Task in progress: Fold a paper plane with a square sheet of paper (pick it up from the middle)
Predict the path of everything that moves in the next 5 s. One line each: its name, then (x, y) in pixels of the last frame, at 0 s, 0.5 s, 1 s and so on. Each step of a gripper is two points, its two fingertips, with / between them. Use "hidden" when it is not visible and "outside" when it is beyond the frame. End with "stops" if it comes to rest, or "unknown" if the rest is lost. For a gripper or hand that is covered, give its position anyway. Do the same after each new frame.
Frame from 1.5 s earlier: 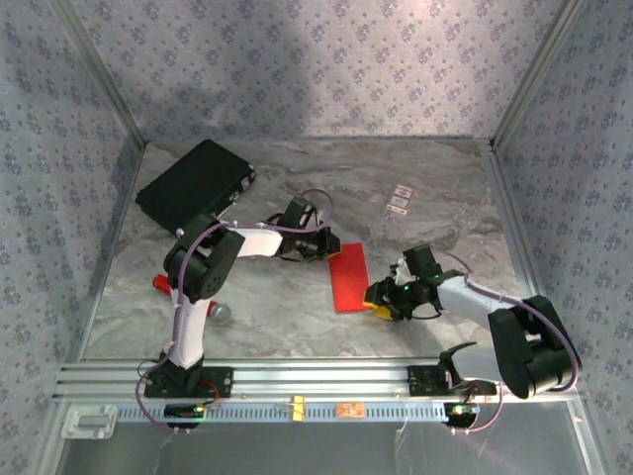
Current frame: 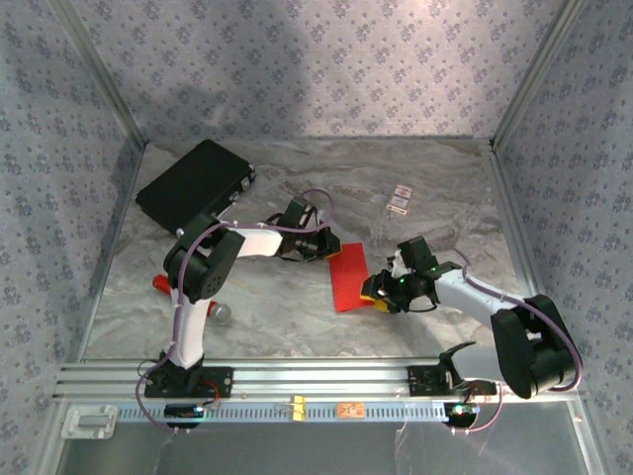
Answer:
robot's left gripper: (339, 252)/(341, 251) (339, 252)/(341, 251) (339, 252)/(341, 251) (340, 253)/(342, 251) (340, 253)/(342, 252) (337, 251)/(350, 246) (335, 251)/(348, 249) (347, 279)/(362, 286) (357, 286)/(372, 304) (357, 285)/(371, 304) (359, 289)/(367, 300)
robot's right gripper: (361, 296)/(371, 304) (360, 295)/(371, 302) (356, 287)/(366, 295) (356, 282)/(364, 289) (357, 280)/(361, 283) (361, 277)/(361, 277) (362, 271)/(364, 273) stops

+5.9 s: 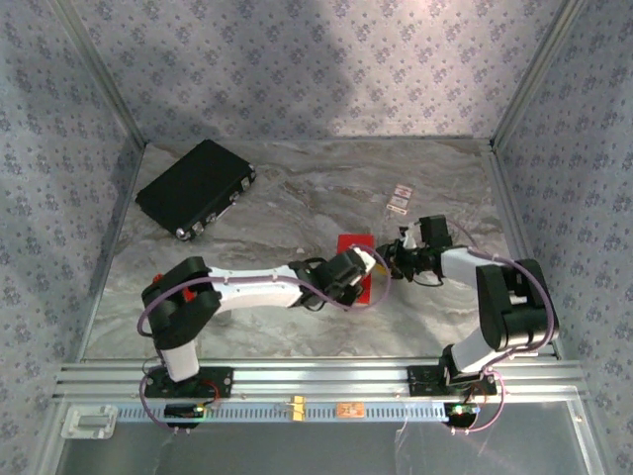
robot's left gripper: (355, 287)/(355, 287) (358, 285)/(358, 285) (357, 285)/(359, 287) (358, 283)/(358, 284) (357, 283)/(357, 283) (360, 288)/(360, 288) (356, 281)/(356, 281) (358, 279)/(359, 280) (357, 278)/(357, 278) (355, 276)/(355, 276) (346, 276)/(346, 276)
robot's right gripper: (370, 261)/(374, 266) (369, 277)/(371, 279) (363, 278)/(364, 280) (365, 279)/(366, 280) (370, 292)/(371, 293) (371, 291)/(372, 291) (365, 290)/(366, 291) stops

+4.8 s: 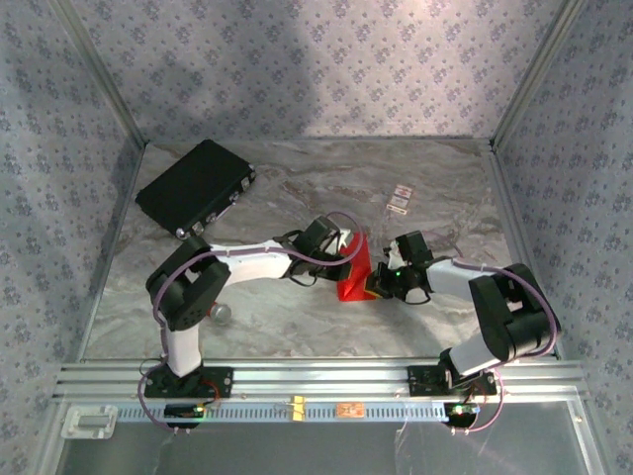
robot's right gripper: (365, 289)/(366, 289) (365, 289)/(366, 290) (365, 289)/(366, 289) (366, 289)/(366, 290) (365, 289)/(366, 290) (365, 289)/(366, 290) (365, 289)/(366, 290) (365, 289)/(366, 290) (365, 289)/(367, 290) (358, 276)/(358, 276) (347, 271)/(347, 271)

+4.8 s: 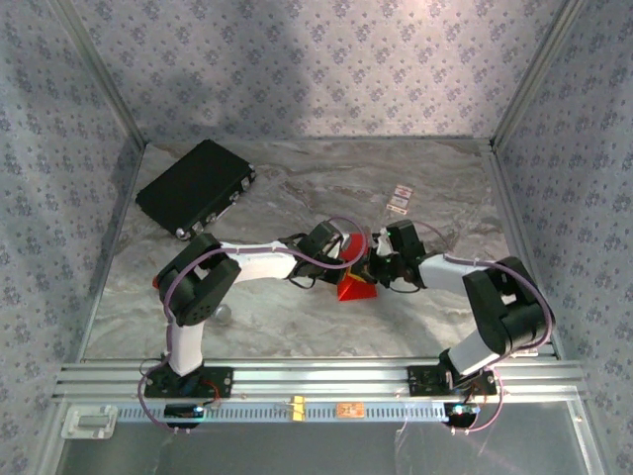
robot's left gripper: (341, 274)/(341, 274) (341, 273)/(341, 273) (341, 274)/(342, 274) (342, 274)/(342, 274) (341, 274)/(342, 275) (342, 275)/(342, 275) (342, 275)/(342, 275) (336, 273)/(342, 275) (344, 272)/(344, 272) (355, 290)/(355, 290) (356, 290)/(356, 290)
robot's right gripper: (349, 272)/(349, 272) (349, 278)/(349, 278) (352, 268)/(352, 268) (358, 270)/(358, 270) (364, 264)/(364, 265) (371, 256)/(371, 256) (357, 270)/(357, 270) stops

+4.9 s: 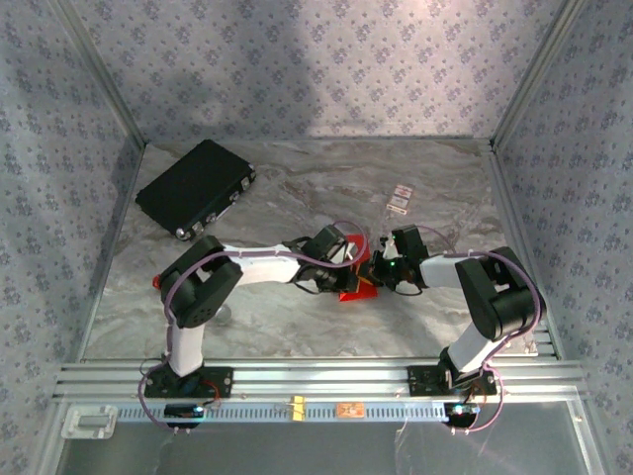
robot's left gripper: (356, 290)/(356, 290) (352, 294)/(353, 294) (348, 298)/(348, 298) (345, 305)/(346, 305) (352, 286)/(352, 286) (349, 292)/(349, 292) (350, 293)/(350, 293) (350, 293)/(350, 293) (350, 293)/(350, 293) (349, 293)/(350, 293) (359, 284)/(360, 284)
robot's right gripper: (357, 275)/(357, 275) (357, 275)/(358, 275) (358, 275)/(358, 275) (357, 275)/(358, 275) (357, 275)/(358, 275) (358, 275)/(358, 275) (352, 277)/(352, 277) (361, 275)/(361, 275) (376, 262)/(376, 262) (364, 272)/(364, 272) (364, 272)/(364, 272)

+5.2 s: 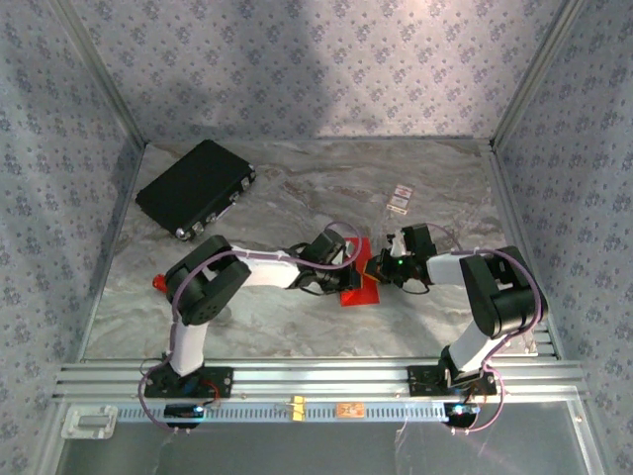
robot's left gripper: (360, 286)/(361, 286) (359, 288)/(360, 288) (353, 293)/(355, 293) (351, 296)/(353, 296) (346, 301)/(347, 301) (347, 288)/(348, 288) (348, 291)/(348, 291) (347, 291)/(348, 291) (347, 291)/(348, 291) (347, 291)/(348, 291) (347, 284)/(349, 284)
robot's right gripper: (364, 272)/(365, 272) (365, 272)/(365, 272) (365, 272)/(365, 272) (365, 272)/(365, 272) (365, 272)/(365, 272) (366, 272)/(366, 272) (361, 273)/(361, 273) (356, 289)/(356, 289) (370, 272)/(370, 272) (370, 271)/(371, 271) (384, 260)/(386, 261)

